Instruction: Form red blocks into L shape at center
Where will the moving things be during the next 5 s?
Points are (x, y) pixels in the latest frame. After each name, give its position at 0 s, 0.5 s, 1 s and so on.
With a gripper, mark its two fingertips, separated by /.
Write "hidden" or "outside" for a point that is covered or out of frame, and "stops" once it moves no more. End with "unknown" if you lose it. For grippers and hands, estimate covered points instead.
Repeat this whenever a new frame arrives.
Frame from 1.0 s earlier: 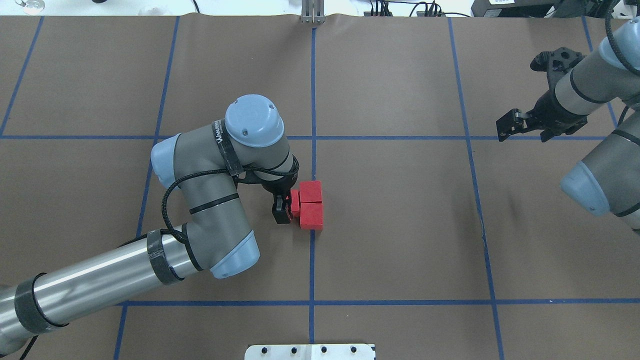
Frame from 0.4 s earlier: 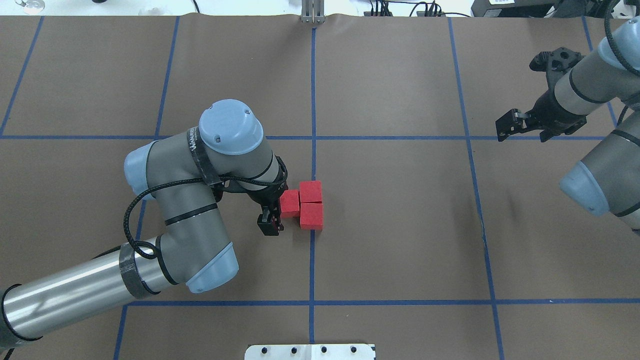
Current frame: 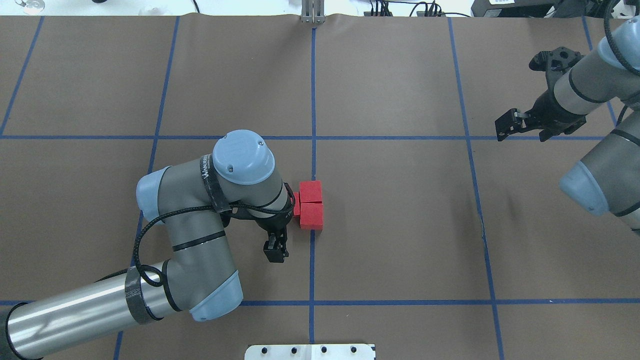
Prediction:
robot's left gripper: (285, 254)/(290, 216) (287, 262)/(293, 223) (286, 268)/(292, 230) (282, 262)/(287, 225) (281, 258)/(287, 221) (282, 255)/(287, 218) (284, 252)/(288, 215) (284, 251)/(289, 214) (288, 246)/(292, 209) (286, 243)/(291, 207) (284, 254)/(289, 216)

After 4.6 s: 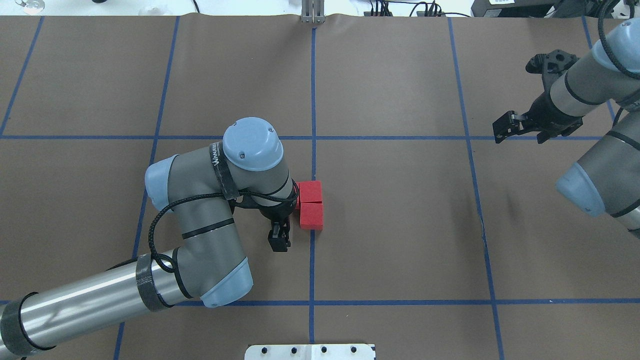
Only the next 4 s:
robot's left gripper: (286, 244)/(291, 208) (278, 260)/(284, 221) (242, 247)/(258, 208) (140, 211)/(175, 179) (2, 158)/(50, 142) outside outside outside outside
robot's right gripper: (498, 140)/(537, 140) (497, 140)/(536, 140) (499, 140)/(538, 140) (529, 124)/(569, 125) (605, 110)/outside (628, 107)/outside (629, 108)/outside (630, 110)/outside (631, 113)/outside

